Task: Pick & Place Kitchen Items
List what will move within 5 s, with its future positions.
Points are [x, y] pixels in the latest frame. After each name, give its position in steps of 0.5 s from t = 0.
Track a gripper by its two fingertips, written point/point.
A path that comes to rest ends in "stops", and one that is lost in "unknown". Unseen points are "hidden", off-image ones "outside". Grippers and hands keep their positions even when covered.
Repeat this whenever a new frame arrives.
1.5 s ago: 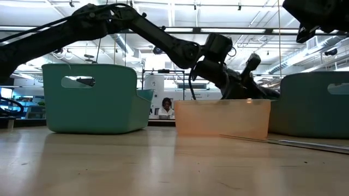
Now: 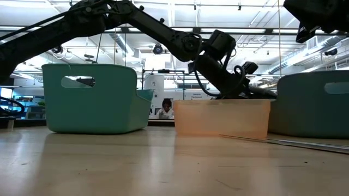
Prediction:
robot's left gripper: [253, 100]/[245, 108] [263, 96]/[255, 104] [228, 64]/[221, 71] outside outside outside [112, 18]/[112, 18] [101, 33]/[101, 33] [96, 37]/[96, 37] stops
robot's right gripper: [285, 1]/[284, 2] [285, 1]/[284, 2] [286, 0]/[285, 1] [285, 1]/[284, 2] [284, 3]/[283, 4] outside [279, 11]/[279, 11] [276, 15]/[276, 15] [264, 28]/[264, 28] [227, 40]/[227, 44] [203, 82]/[206, 86]

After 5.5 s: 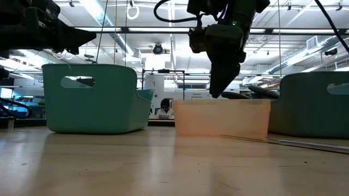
silver table knife: [289, 143] [289, 143] [289, 143] [289, 143] [289, 143] [289, 143] [289, 143] [289, 143] [289, 143] [283, 144] [273, 146]
translucent orange bin: [221, 118] [221, 118] [219, 118] [217, 118] [215, 118] stops
robot's right gripper: [213, 93]/[215, 96] [216, 91]/[215, 94] [223, 107]/[223, 109] [216, 112]/[216, 112] [217, 112]/[216, 112] [213, 111]/[212, 111] [221, 59]/[220, 66] [286, 74]/[288, 82] [333, 139]/[337, 140] [339, 167]/[331, 160] [335, 166]/[325, 161]

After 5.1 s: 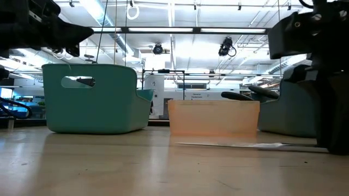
silver table knife: [272, 146] [261, 146] [257, 146] [257, 146] [257, 146] [257, 147] [258, 148] stops
robot's left gripper: [94, 33]/[93, 33] [89, 25]/[89, 25] [110, 10]/[110, 10] [154, 53]/[154, 53] [176, 63]/[176, 63] [158, 62]/[158, 62] [176, 109]/[176, 109] [180, 144]/[180, 144] [175, 157]/[175, 157] [172, 161]/[172, 161] [172, 163]/[172, 163]
robot's right gripper: [333, 165]/[322, 159] [314, 162]/[303, 156] [315, 163]/[304, 157] [314, 163]/[303, 157] [314, 163]/[303, 157] [327, 167]/[314, 161] [329, 167]/[315, 161] [328, 164]/[314, 157] [340, 149]/[323, 145] outside outside

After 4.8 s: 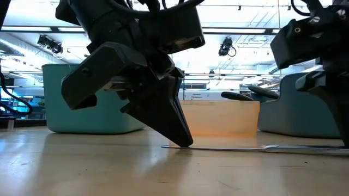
silver table knife: [261, 149] [261, 149] [262, 143] [261, 138] [261, 138] [260, 125] hidden hidden hidden hidden hidden
robot's left gripper: [172, 162]/[172, 162] [173, 163]/[173, 163] [185, 121]/[182, 122] [199, 115]/[196, 116] [200, 74]/[191, 69] [128, 13]/[127, 12] [102, 17]/[101, 17] [94, 29]/[94, 29] [90, 47]/[90, 47] [88, 53]/[87, 53] [89, 54]/[88, 54]
robot's right gripper: outside outside outside/[348, 160] outside/[344, 156] outside/[348, 158] outside/[342, 136] [291, 58]/[287, 62] outside outside outside outside

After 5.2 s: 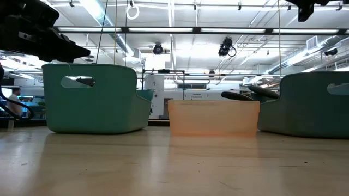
silver table knife: hidden hidden [210, 47] [213, 75] hidden hidden hidden hidden hidden hidden hidden
robot's left gripper: [89, 54]/[89, 54] [89, 53]/[89, 53] [89, 53]/[89, 53] [89, 53]/[89, 53] [89, 53]/[88, 53] [89, 53]/[88, 53] [89, 53]/[88, 53] [91, 38]/[90, 37] [91, 19]/[91, 19] [93, 35]/[93, 35] [90, 44]/[90, 44]
robot's right gripper: outside outside/[256, 1] [232, 41]/[235, 43] [218, 75]/[222, 78] [222, 104]/[227, 106] [225, 122]/[230, 123] [221, 122]/[228, 124] [211, 48]/[212, 51] outside [281, 8]/[281, 8] [281, 23]/[281, 23]

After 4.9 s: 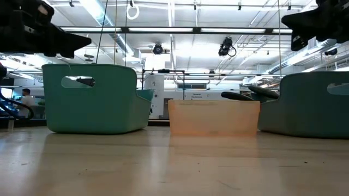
robot's left gripper: [91, 44]/[91, 44] [92, 49]/[92, 49] [94, 57]/[94, 57] [93, 61]/[92, 60] stops
robot's right gripper: [282, 21]/[282, 21] [272, 43]/[272, 43] [272, 38]/[272, 39] stops

